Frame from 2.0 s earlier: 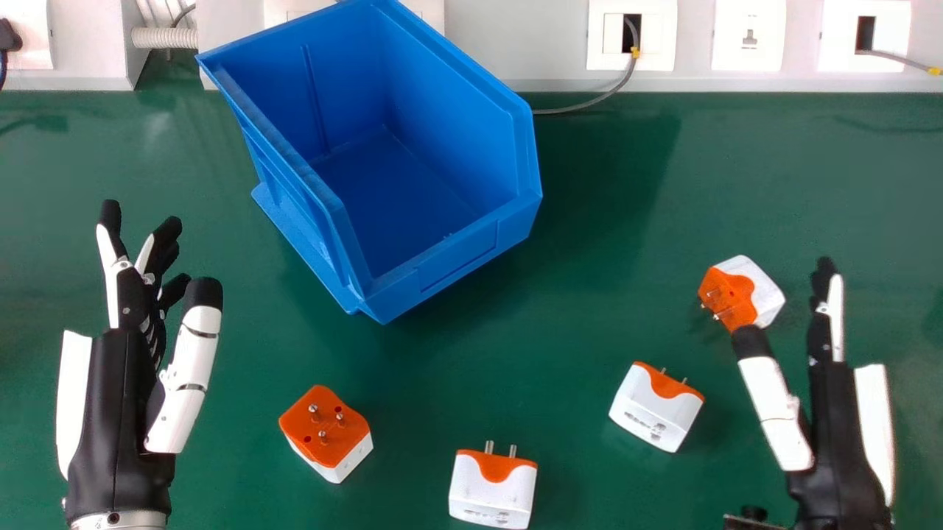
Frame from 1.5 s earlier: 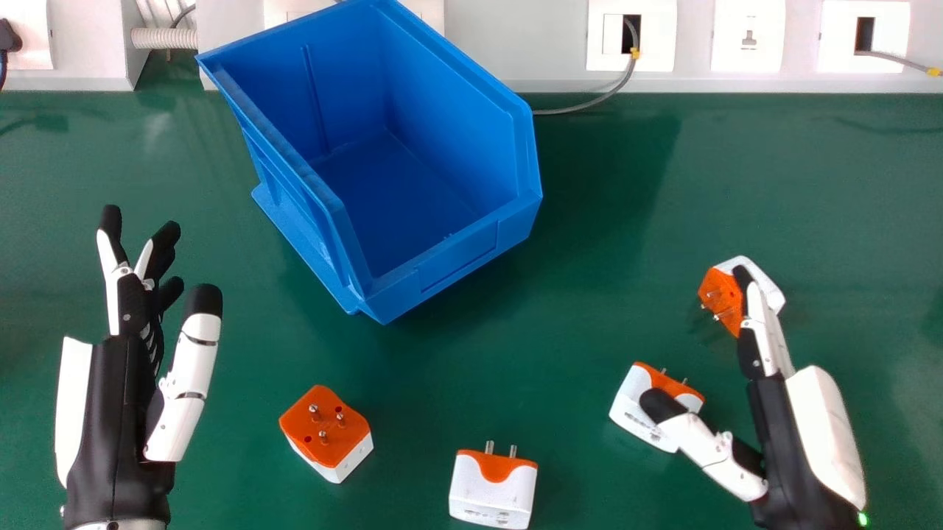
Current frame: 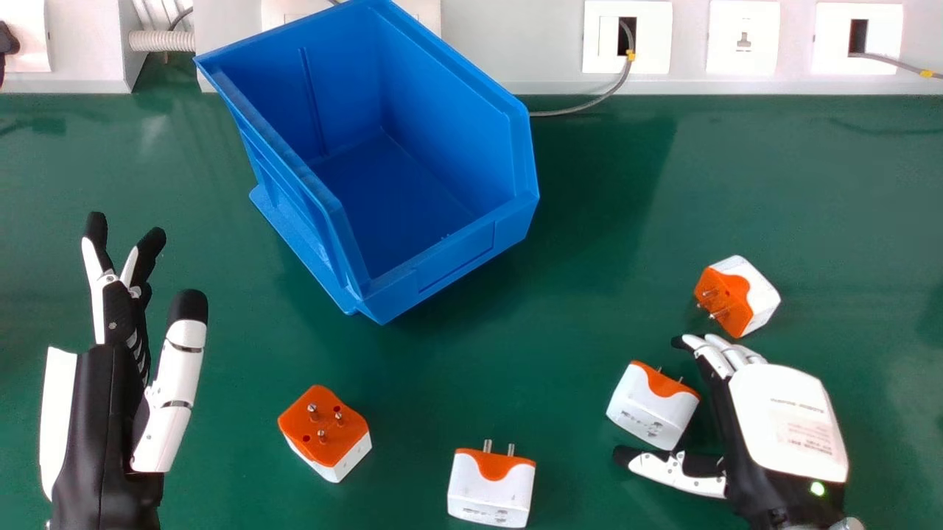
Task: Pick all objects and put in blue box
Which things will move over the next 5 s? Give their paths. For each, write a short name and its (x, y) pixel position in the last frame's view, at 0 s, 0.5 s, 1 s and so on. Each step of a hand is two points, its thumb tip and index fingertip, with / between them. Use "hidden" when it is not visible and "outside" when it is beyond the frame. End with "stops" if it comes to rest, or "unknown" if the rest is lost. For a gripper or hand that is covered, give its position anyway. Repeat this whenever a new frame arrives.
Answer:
white and orange plug adapter: (657, 406) (656, 405) (650, 398) (641, 379) (620, 293) (542, 233) (465, 172) (407, 127) (393, 134) (370, 140) (404, 159)
left robot hand: (190, 297)/(96, 219) (189, 300)/(92, 222) (185, 304)/(88, 227) (192, 304)/(92, 227) (200, 308)/(100, 231) (197, 315)/(99, 238) (193, 321)/(97, 245) (188, 328)/(94, 251) (186, 333)/(92, 257) (196, 332)/(102, 256) (202, 324)/(109, 249)
right robot hand: (620, 456)/(678, 342) (612, 444)/(664, 336) (612, 430)/(652, 360) (605, 413)/(638, 339) (578, 330)/(617, 246) (508, 272)/(529, 188) (439, 215)/(441, 130) (389, 171)/(376, 87) (396, 176)/(380, 93) (367, 167)/(356, 53) (377, 180)/(396, 6)

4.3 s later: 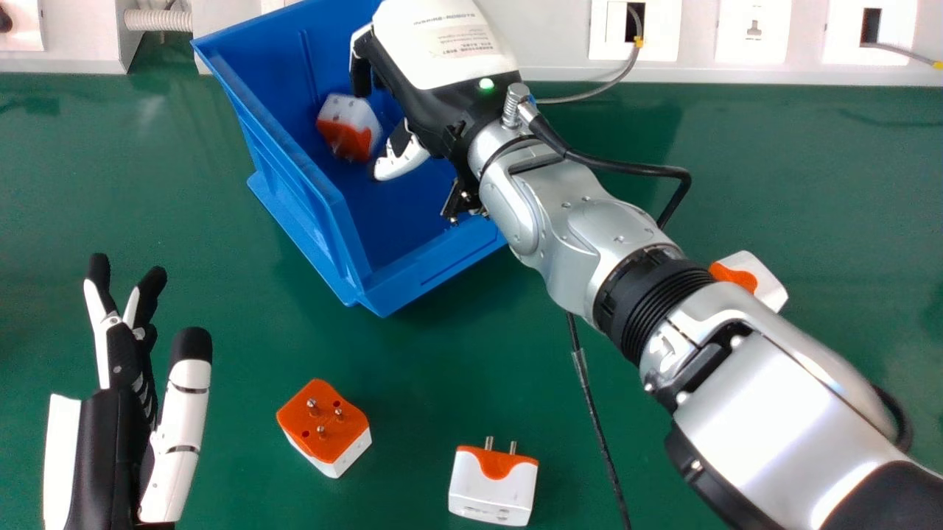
white and orange plug adapter: (348, 128) (404, 158) stops
left robot hand: (193, 336)/(99, 261) (200, 325)/(108, 250) (205, 321)/(112, 246) (209, 317)/(122, 241) (209, 315)/(126, 239) (205, 314)/(123, 237) (201, 313)/(119, 235) (200, 313)/(115, 233) (200, 312)/(112, 232) (198, 314)/(108, 234) (192, 316)/(96, 233)
right robot hand: (377, 172)/(361, 88) (351, 159)/(348, 0) (417, 211)/(469, 15) (565, 259)/(672, 76) (685, 295)/(809, 157) (707, 317)/(817, 207) (708, 332)/(794, 237) (709, 327)/(788, 241) (701, 327)/(774, 248) (696, 318)/(760, 254) (705, 306)/(764, 249)

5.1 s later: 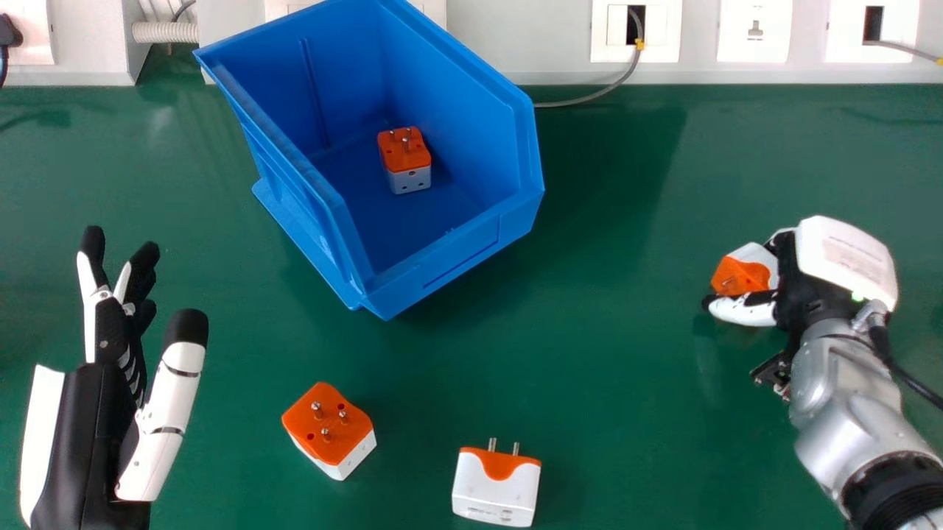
white and orange plug adapter: (750, 281) (754, 286) (726, 254) (626, 215) (513, 165) (429, 96) (403, 105) (397, 163) (380, 211) (376, 222) (373, 231)
left robot hand: (190, 317)/(93, 233) (184, 315)/(85, 232) (195, 310)/(96, 228) (203, 306)/(105, 224) (209, 306)/(111, 223) (207, 316)/(109, 234) (205, 322)/(106, 240) (205, 322)/(103, 243) (206, 318)/(103, 239) (209, 316)/(104, 236) (213, 313)/(106, 233)
right robot hand: (707, 303)/(766, 247) (719, 318)/(755, 248) (677, 295)/(724, 214) (578, 266)/(614, 169) (472, 224)/(490, 114) (403, 155)/(403, 54) (384, 159)/(373, 66) (386, 187)/(372, 77) (389, 204)/(373, 51) (397, 226)/(393, 53) (423, 277)/(435, 89)

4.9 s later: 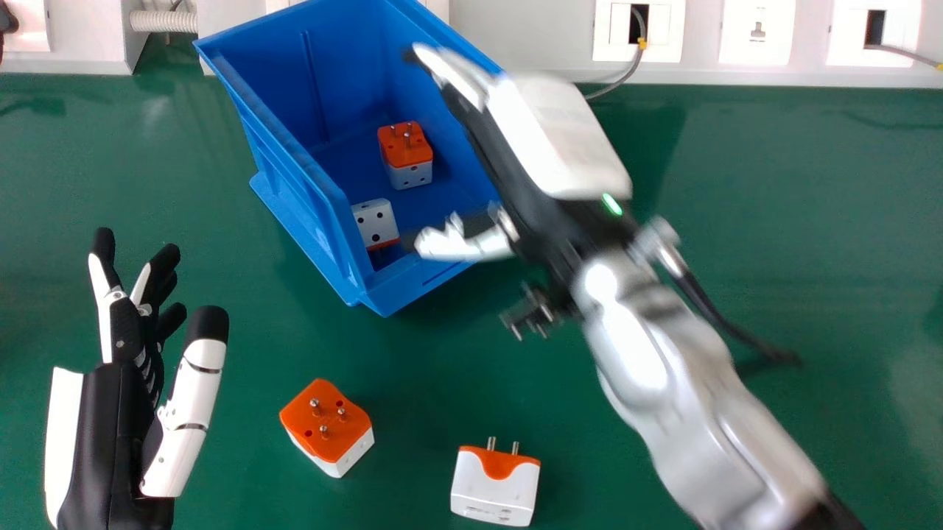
white and orange plug adapter: (494, 487) (494, 487) (494, 487) (494, 487) (494, 487) (492, 487) (489, 479) (492, 419) (488, 306) (441, 160) (404, 143)
left robot hand: (211, 314)/(105, 234) (218, 312)/(113, 231) (220, 309)/(118, 229) (222, 309)/(119, 228) (222, 307)/(118, 224) (221, 301)/(116, 218) (221, 297)/(113, 214) (221, 294)/(112, 210) (222, 293)/(113, 209) (227, 299)/(124, 215) (222, 314)/(113, 228)
right robot hand: (404, 243)/(408, 54) (482, 411)/(512, 228) (490, 529)/(498, 375) (494, 529)/(484, 420) (498, 529)/(482, 420) (496, 529)/(476, 414) (489, 523)/(483, 435) (488, 468)/(496, 377) (473, 355)/(491, 262) (423, 213)/(445, 106) (390, 180)/(396, 99)

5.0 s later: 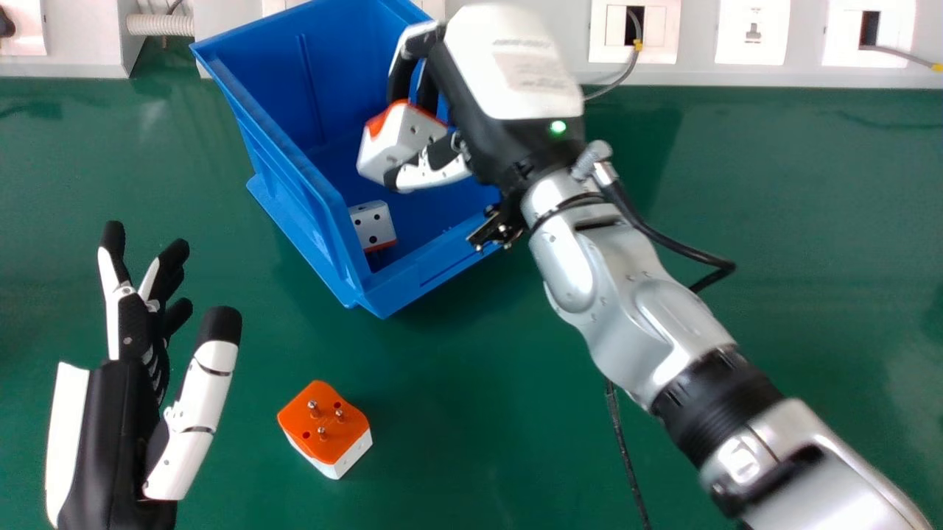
white and orange plug adapter: (373, 231) (359, 208) (354, 199) stops
white and orange plug adapter: (404, 143) (413, 184) (428, 205) (436, 208) stops
left robot hand: (222, 314)/(113, 228) (208, 317)/(92, 235) (209, 316)/(94, 233) (217, 314)/(104, 230) (216, 314)/(103, 231) (192, 315)/(81, 239) (192, 315)/(78, 239) (182, 316)/(69, 243) (172, 317)/(60, 247) (165, 319)/(54, 251) (170, 322)/(61, 257)
right robot hand: (390, 180)/(396, 99) (403, 200)/(397, 124) (403, 193)/(401, 124) (405, 184)/(414, 110) (418, 227)/(434, 131) (435, 406)/(447, 275) (410, 490)/(396, 351) (388, 503)/(334, 364) (365, 515)/(273, 376) (353, 526)/(231, 389) (378, 526)/(264, 406)

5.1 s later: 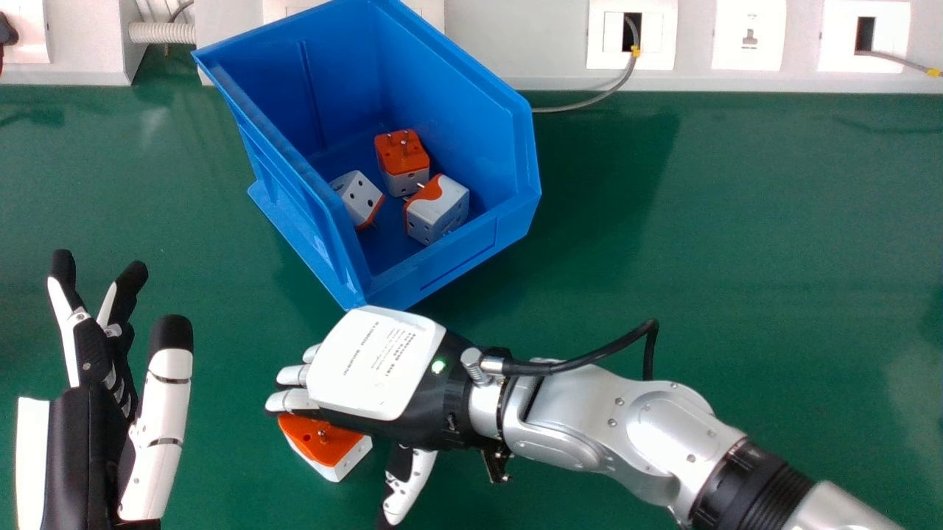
white and orange plug adapter: (326, 433) (326, 433) (326, 433) (334, 433) (348, 434) (368, 420) (410, 346) (451, 272) (474, 209) (419, 187) (410, 165)
left robot hand: (171, 322)/(62, 258) (174, 324)/(65, 259) (175, 330)/(61, 265) (175, 329)/(60, 265) (178, 326)/(64, 260) (180, 323)/(68, 255) (182, 320)/(70, 252) (184, 316)/(71, 249) (187, 314)/(73, 246) (194, 319)/(80, 247) (194, 330)/(81, 256)
right robot hand: (383, 526)/(271, 409) (373, 501)/(267, 381) (379, 501)/(280, 390) (384, 494)/(294, 395) (388, 485)/(308, 399) (397, 465)/(329, 387) (430, 398)/(374, 305) (463, 331)/(419, 223) (478, 271)/(445, 155) (425, 241)/(393, 140) (415, 218)/(386, 119)

